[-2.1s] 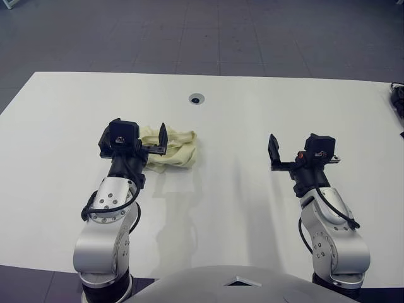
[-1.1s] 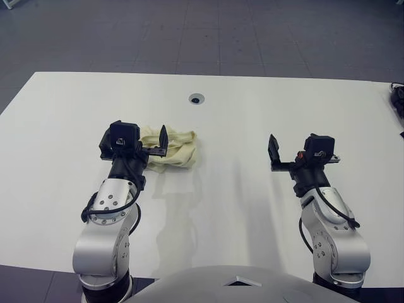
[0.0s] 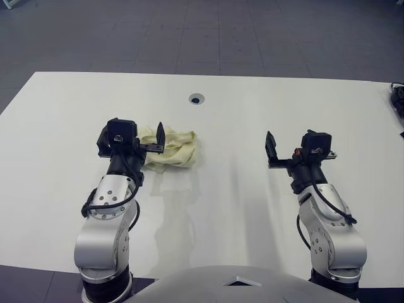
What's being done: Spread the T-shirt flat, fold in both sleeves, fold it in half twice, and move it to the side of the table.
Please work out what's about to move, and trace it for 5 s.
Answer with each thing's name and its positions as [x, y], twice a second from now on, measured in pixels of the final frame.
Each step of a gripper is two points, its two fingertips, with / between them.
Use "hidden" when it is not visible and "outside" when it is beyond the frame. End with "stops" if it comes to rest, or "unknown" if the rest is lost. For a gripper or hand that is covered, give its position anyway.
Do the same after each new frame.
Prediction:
pale yellow T-shirt: [165, 149] [171, 152] [192, 170] [208, 186] [208, 186] [208, 186] [208, 186] [209, 185] [209, 185] [210, 153] [214, 73]
left gripper: [117, 118]/[160, 122] [129, 121]/[164, 134] [163, 137]/[190, 157] [175, 122]/[203, 144] [160, 86]/[194, 109] [165, 91]/[194, 119] [174, 110]/[193, 140] [179, 132]/[191, 152] [184, 155]/[189, 165] [184, 128]/[185, 131] [177, 23]/[179, 27]
right gripper: [268, 131]/[308, 129] [272, 125]/[312, 121] [262, 150]/[288, 132] [248, 183]/[255, 156] [244, 188]/[246, 170] [245, 185]/[247, 176] [247, 181]/[248, 177] [246, 178]/[248, 174] [245, 175]/[247, 171] [255, 132]/[257, 128] [280, 28]/[282, 23]

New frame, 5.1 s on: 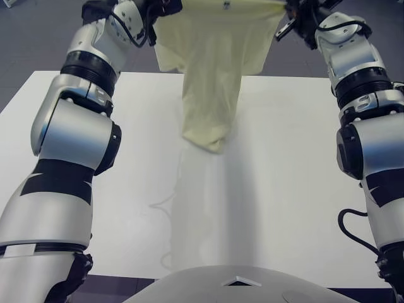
pale yellow T-shirt: [215, 57] [219, 48] [222, 112] [224, 175] [222, 183] [223, 184] [226, 192] [226, 207] stops
left gripper: [175, 3]/[177, 6] outside outside [177, 207]/[178, 211] [162, 169]/[171, 186] [145, 143]/[160, 169] [137, 165]/[153, 195] [140, 137]/[160, 169] [174, 109]/[195, 142] [194, 97]/[214, 129] [179, 104]/[196, 131]
right gripper: [285, 7]/[287, 3] outside outside [276, 231]/[276, 227] [281, 194]/[287, 179] [287, 181]/[299, 155] [302, 205]/[311, 172] [300, 180]/[310, 146] [265, 152]/[279, 122] [240, 137]/[255, 111] [246, 137]/[258, 110]

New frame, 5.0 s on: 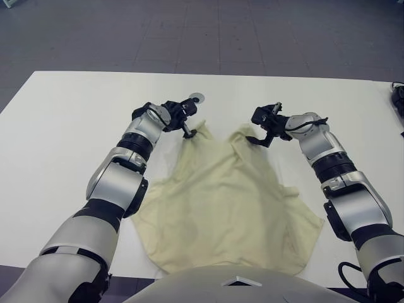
pale yellow T-shirt: [225, 209] [227, 204] [227, 199] [227, 198] [222, 187] [222, 170] [222, 166] [222, 166] [222, 166] [221, 167] [218, 169]
left gripper: [179, 104]/[196, 131] [166, 104]/[187, 129] [163, 106]/[185, 128] [169, 109]/[191, 134] [167, 112]/[184, 142] [142, 79]/[171, 101] [132, 119]/[161, 130] [128, 179]/[151, 180] [139, 175]/[148, 174] [139, 172]/[142, 171] [133, 163]/[137, 162]
right gripper: [246, 137]/[258, 110] [261, 134]/[273, 107] [259, 129]/[273, 103] [250, 127]/[266, 99] [244, 148]/[255, 119] [244, 132]/[262, 105] [253, 133]/[280, 115] [263, 139]/[300, 132] [258, 138]/[294, 130] [257, 139]/[292, 131] [263, 146]/[298, 139]

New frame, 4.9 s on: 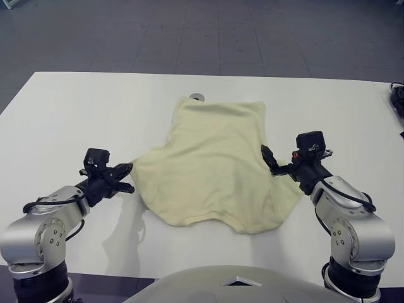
left gripper: [131, 165]/[133, 164] [144, 155]/[150, 156] [156, 146]/[167, 147] [153, 136]/[169, 136] [121, 130]/[148, 124] [124, 131]/[154, 124] [126, 132]/[157, 126] [125, 135]/[157, 130] [134, 134]/[166, 132] [137, 152]/[165, 166] [150, 190]/[157, 225]
right gripper: [262, 145]/[297, 137] [265, 151]/[300, 145] [268, 158]/[302, 154] [273, 171]/[306, 168] [282, 187]/[307, 187] [289, 188]/[300, 188] [293, 188]/[296, 188] [281, 183]/[285, 184] [250, 173]/[255, 174] [256, 183]/[264, 171] [280, 245]/[276, 209]

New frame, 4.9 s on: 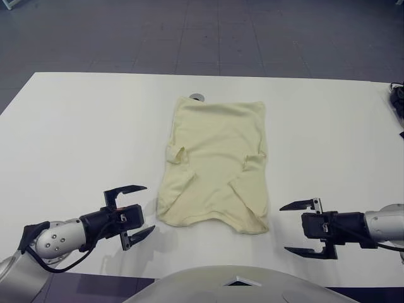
pale yellow T-shirt: [215, 167] [215, 168] [215, 168] [219, 181] [224, 196] [228, 197] [227, 177] [226, 160] [224, 158] [225, 153] [225, 153]
left gripper: [147, 187]/[155, 225] [161, 199]/[162, 221] [166, 207]/[164, 216] [169, 226]/[167, 232] [173, 248]/[171, 253] [178, 239]/[178, 244] [175, 181]/[176, 186] [174, 129]/[175, 134] [177, 123]/[179, 128] [163, 93]/[170, 99] [181, 124]/[189, 151]
right gripper: [284, 247]/[280, 210] [263, 235]/[259, 205] [262, 225]/[259, 209] [273, 237]/[271, 227] [285, 255]/[285, 246] [295, 238]/[295, 231] [288, 178]/[290, 172] [278, 133]/[281, 126] [265, 132]/[268, 127] [268, 114]/[273, 106] [257, 129]/[262, 105]

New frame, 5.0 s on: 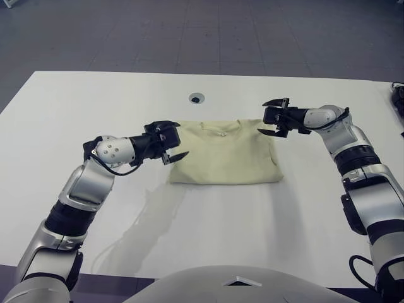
pale yellow T-shirt: [225, 153] [227, 160] [223, 171] [218, 182] [226, 169] [226, 169] [226, 169] [226, 169] [225, 168] [226, 173] [227, 178]
left gripper: [181, 124]/[189, 151] [179, 134]/[181, 166] [173, 110]/[183, 144] [167, 86]/[186, 122] [172, 114]/[196, 148] [175, 169]/[192, 206] [191, 194]/[184, 234] [197, 197]/[189, 217] [197, 206]/[196, 211] [194, 196]/[193, 201] [191, 186]/[191, 190]
right gripper: [257, 129]/[262, 105] [268, 155]/[263, 124] [247, 146]/[249, 116] [225, 137]/[235, 107] [240, 123]/[252, 101] [254, 176]/[268, 147] [267, 246]/[257, 205] [262, 213]/[256, 188] [260, 209]/[258, 200] [263, 199]/[263, 192] [266, 189]/[268, 184]

